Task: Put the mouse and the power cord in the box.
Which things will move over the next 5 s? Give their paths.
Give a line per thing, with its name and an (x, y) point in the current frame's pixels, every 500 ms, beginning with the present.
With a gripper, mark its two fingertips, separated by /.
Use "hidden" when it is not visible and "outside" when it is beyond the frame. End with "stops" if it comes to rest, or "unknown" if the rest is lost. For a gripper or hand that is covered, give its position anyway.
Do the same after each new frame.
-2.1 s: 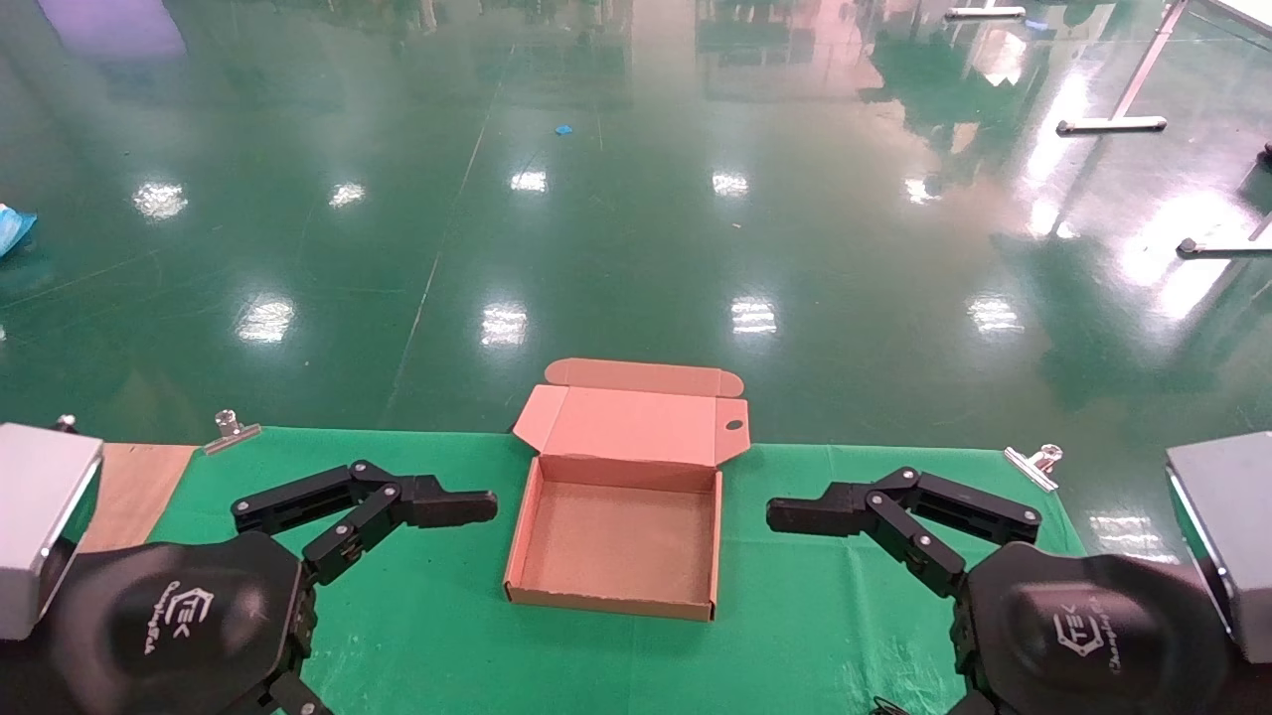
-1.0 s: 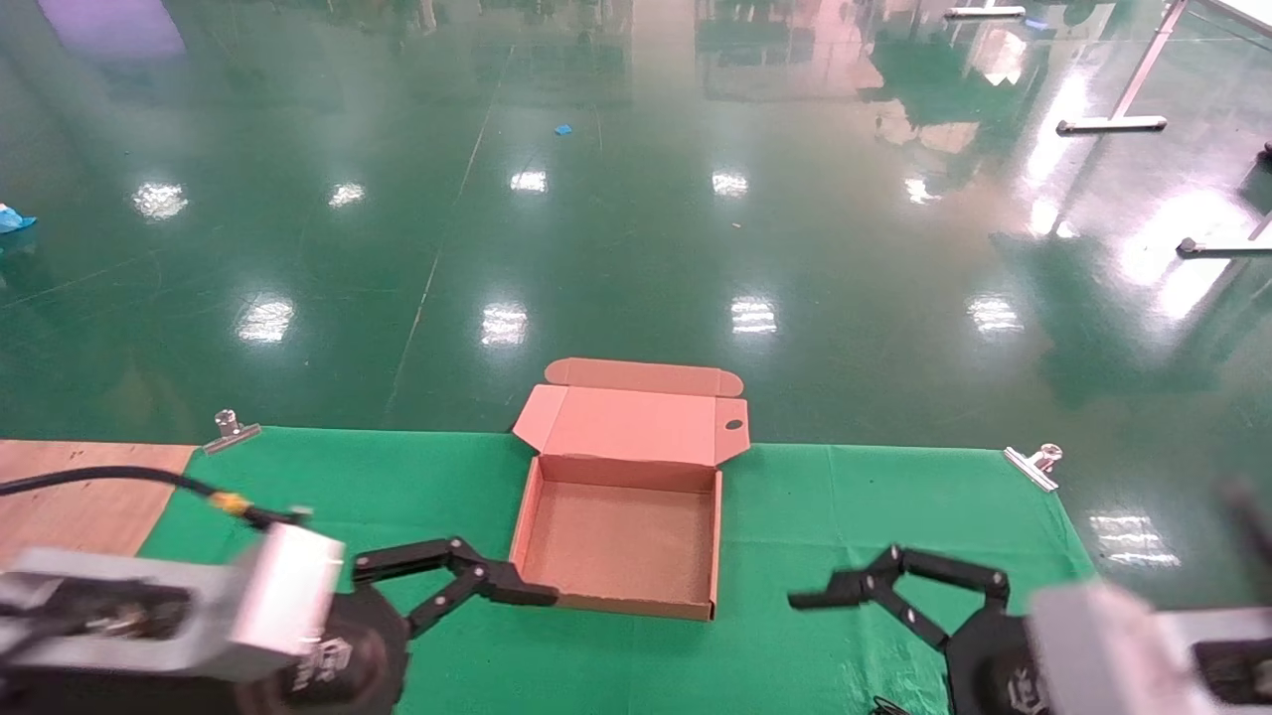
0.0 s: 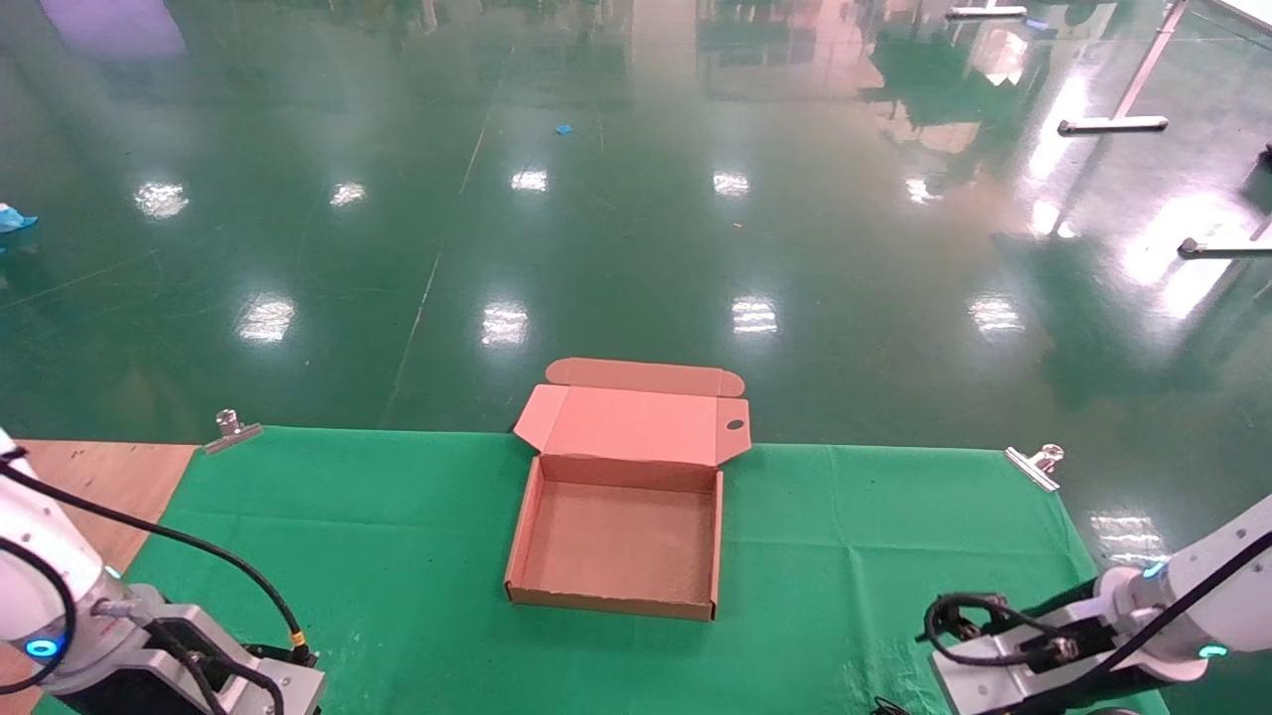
black wired mouse: hidden hidden hidden hidden hidden hidden (1063, 707) (916, 606) (758, 437) (700, 400) (740, 412)
black bundled power cord: hidden hidden hidden hidden hidden hidden (314, 683) (394, 548) (491, 400) (534, 339) (587, 394)
robot's left gripper: outside outside outside/(261, 707) outside/(263, 711) outside outside (293, 713)/(297, 706) (387, 557)/(389, 553) (483, 414)/(484, 411) (521, 347)/(523, 344) (587, 409)/(588, 405)
robot's right gripper: outside/(926, 666) outside/(934, 699) outside outside outside outside (952, 709)/(948, 700) (902, 557)/(898, 550) (783, 391)/(780, 384) (724, 349)/(722, 343) (737, 358)/(736, 351)

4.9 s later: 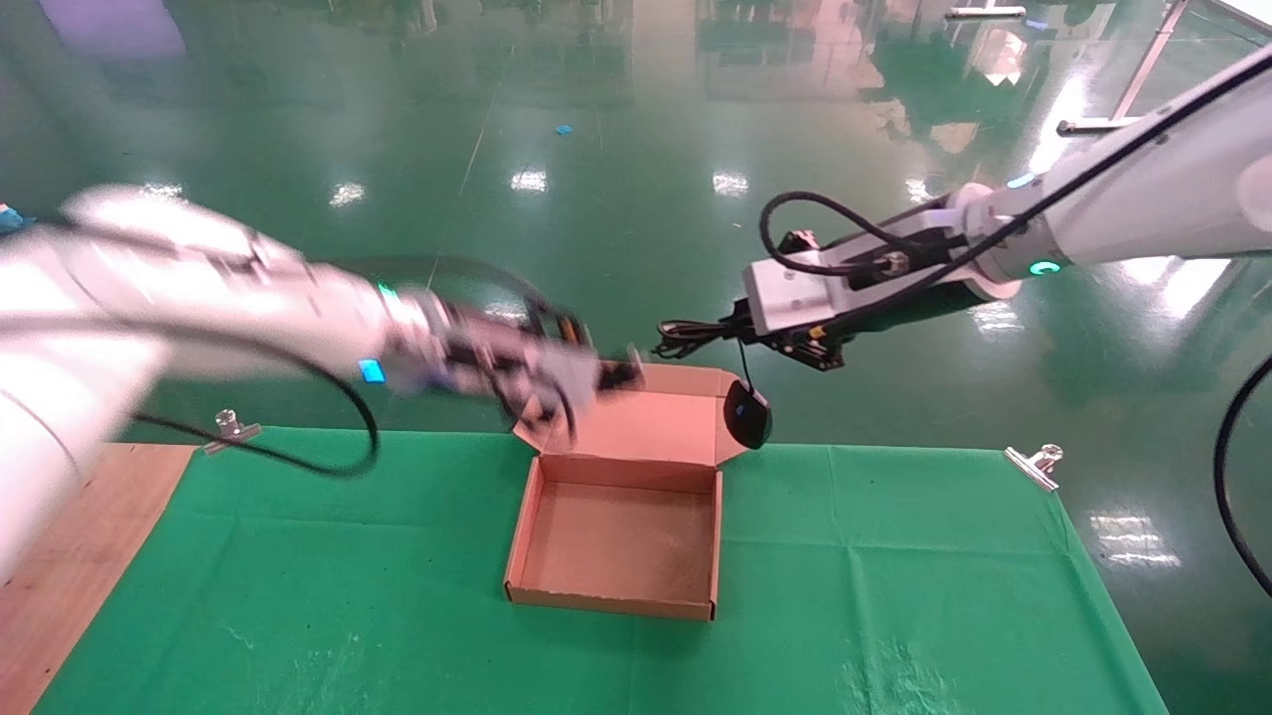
black wired mouse: (739, 403) (741, 447) (750, 429) (769, 409) (745, 433) (684, 457) (596, 439) (580, 522) (589, 525) (599, 528) (604, 530)
black bundled power cord: (580, 375) (614, 467) (624, 493) (626, 499) stops
robot's left gripper: (575, 391)/(576, 387) (610, 461)/(611, 458) (625, 500)/(626, 496) (626, 507)/(630, 493) (617, 497)/(626, 455) (558, 485)/(562, 420) (495, 495)/(494, 418) (463, 512)/(457, 435) (471, 519)/(464, 443) stops
robot's right gripper: (733, 352)/(731, 346) (749, 375)/(747, 369) (764, 368)/(763, 362) (771, 364)/(769, 358) (751, 382)/(750, 376) (689, 396)/(687, 390) (603, 406)/(601, 400) (574, 472)/(573, 466) (607, 505)/(606, 500) (611, 512)/(608, 499) (610, 534)/(604, 494)

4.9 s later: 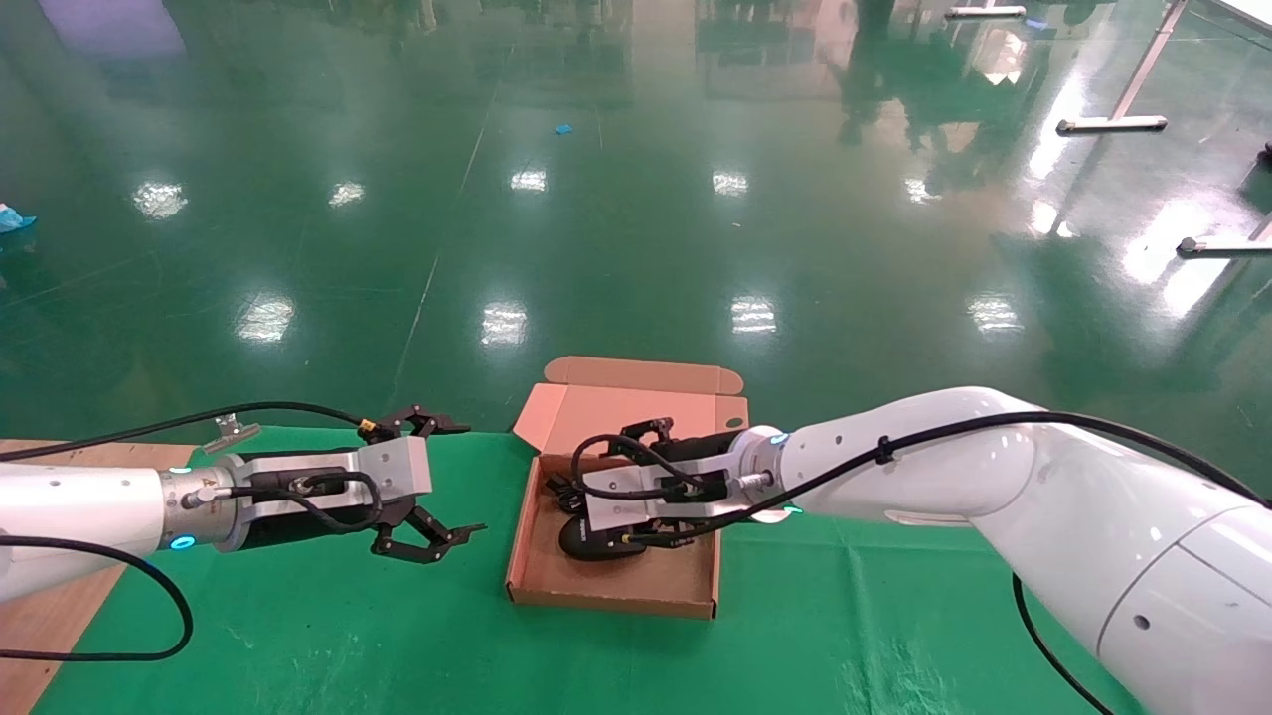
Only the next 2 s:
robot's left gripper: (475, 519)/(468, 443) (516, 517)/(498, 438) (539, 513)/(514, 424) (528, 537)/(504, 428) (500, 611)/(488, 469)
robot's right gripper: (612, 525)/(606, 491) (594, 582)/(599, 512) (593, 606)/(615, 514) (640, 619)/(667, 508) (716, 676)/(732, 528)

